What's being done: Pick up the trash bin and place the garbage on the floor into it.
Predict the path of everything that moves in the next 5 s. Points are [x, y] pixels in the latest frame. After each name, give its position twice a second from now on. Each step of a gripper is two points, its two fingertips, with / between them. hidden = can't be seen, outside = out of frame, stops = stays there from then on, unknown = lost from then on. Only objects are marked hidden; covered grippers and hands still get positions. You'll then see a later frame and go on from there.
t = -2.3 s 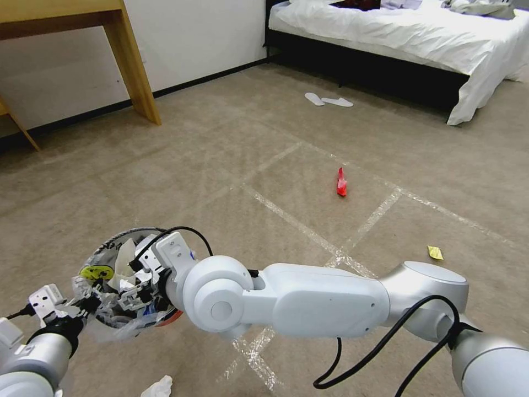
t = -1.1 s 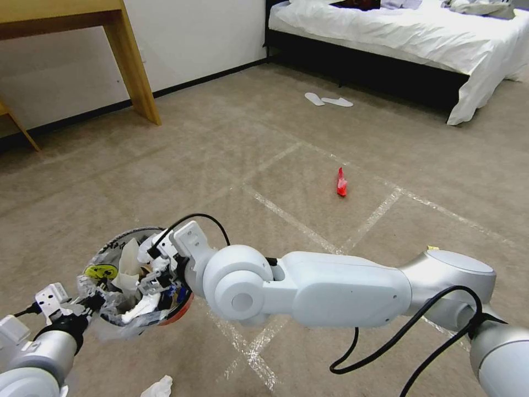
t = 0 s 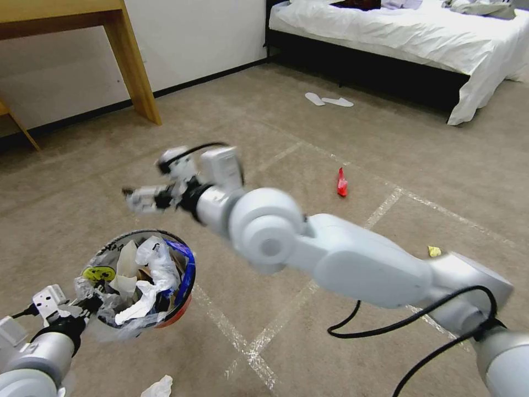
trash bin with plastic liner: [139, 282] [129, 283] stops
red plastic wrapper: [342, 183] [342, 183] [342, 183] [342, 183] [343, 185] [349, 201] [357, 222] [363, 242] [370, 262] [381, 289] [387, 306]
robot's left gripper: [101, 283]/[102, 283] [90, 285]/[91, 284] [86, 284]/[87, 284] [89, 283]/[90, 283] [89, 281]/[90, 281] [89, 281]/[90, 280] [89, 281]/[89, 281] stops
robot's right gripper: [175, 171]/[126, 184] [289, 63]/[250, 57] [479, 67]/[423, 71] [478, 177]/[419, 178] [482, 172]/[423, 172] [477, 176]/[419, 176] [472, 178]/[415, 178] [465, 181]/[410, 180] [458, 182]/[404, 182] stops

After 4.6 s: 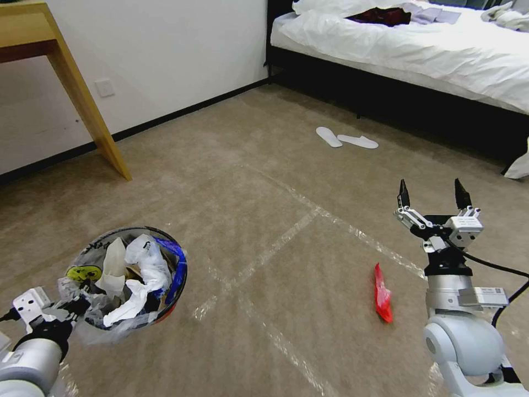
red plastic wrapper: [383, 295] [388, 309] [394, 323] [397, 331] [397, 331] [397, 331] [397, 331] [396, 331] [392, 328] [393, 316] [379, 213]
robot's right gripper: [459, 182]/[405, 182] [457, 183]/[403, 183] [457, 189]/[404, 186] [486, 275]/[438, 263] [466, 336]/[422, 321] [453, 344]/[412, 331] [420, 348]/[385, 334] [416, 342]/[386, 330] [399, 338]/[389, 333] [398, 332]/[397, 332] [369, 207]/[369, 207]

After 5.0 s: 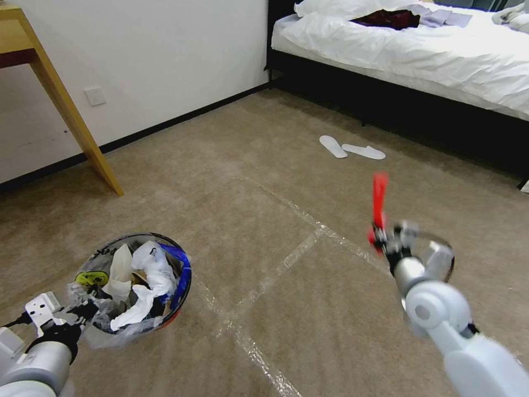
trash bin with plastic liner: [133, 287] [145, 289] [150, 287] [145, 285] [142, 282] [143, 279] [144, 278] [145, 278] [147, 278] [149, 279] [151, 280]
red plastic wrapper: [379, 213] [298, 66] [155, 89] [104, 184] [107, 234] [112, 255] [114, 265] [125, 265] [133, 263] [140, 261] [145, 261]
crumpled white tissue: [136, 308] [146, 310] [150, 308] [147, 305] [144, 303] [143, 302] [144, 303] [148, 303] [152, 302] [155, 301] [160, 301]
robot's left gripper: [95, 288]/[96, 288] [107, 289]/[108, 289] [112, 287]/[113, 286] [110, 284]/[111, 284] [107, 282]/[107, 281] [107, 279]/[108, 278] [110, 278]/[110, 278] [110, 278]/[111, 278] [112, 279]/[113, 278] [115, 278]/[115, 278] [117, 278]/[117, 278]
robot's right gripper: [369, 207]/[369, 207] [286, 95]/[286, 95] [149, 146]/[149, 146] [100, 233]/[100, 233] [138, 250]/[138, 250] [140, 271]/[140, 271] [134, 284]/[134, 284] [161, 275]/[161, 275] [167, 273]/[167, 273] [159, 275]/[159, 275] [170, 271]/[170, 271]

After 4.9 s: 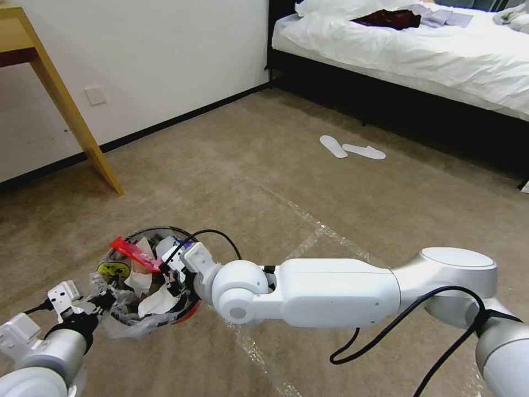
trash bin with plastic liner: [150, 280] [154, 280] [154, 280] [154, 280] [155, 278] [154, 280] [151, 281] [145, 282] [139, 283] [134, 283] [132, 283]
red plastic wrapper: [144, 261] [152, 261] [150, 263] [148, 264] [150, 264] [154, 267] [151, 268] [144, 269] [137, 270] [132, 271] [130, 270]
crumpled white tissue: [159, 300] [166, 302] [168, 302] [169, 301] [170, 299] [168, 302] [166, 303] [160, 305] [155, 306] [150, 307] [148, 306]
robot's left gripper: [116, 279]/[116, 278] [119, 279]/[119, 278] [120, 279]/[120, 278] [119, 280]/[120, 279] [120, 280]/[121, 280] [120, 280]/[120, 279] [117, 280]/[117, 280] [109, 282]/[110, 282] [103, 285]/[104, 284] [95, 285]/[96, 285] [93, 284]/[94, 283]
robot's right gripper: [168, 271]/[167, 271] [173, 269]/[170, 272] [179, 260]/[159, 277] [186, 257]/[153, 286] [181, 238]/[145, 264] [174, 228]/[136, 254] [168, 197]/[123, 218] [260, 67]/[217, 65] [452, 87]/[405, 86] [462, 173]/[409, 170] [459, 180]/[406, 177]

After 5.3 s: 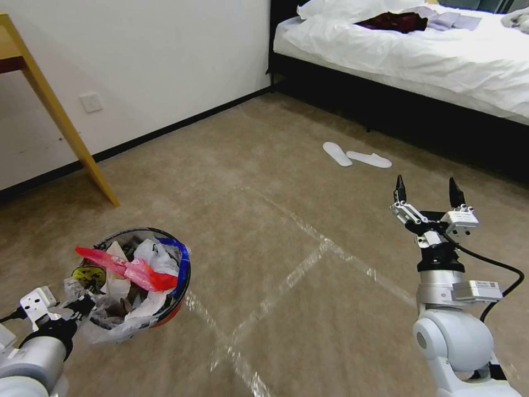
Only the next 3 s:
robot's right gripper: [453, 181]/[402, 178] [445, 183]/[394, 180] [440, 183]/[390, 180] [437, 183]/[387, 180] [438, 184]/[388, 181] [430, 188]/[382, 185] [437, 197]/[390, 192]

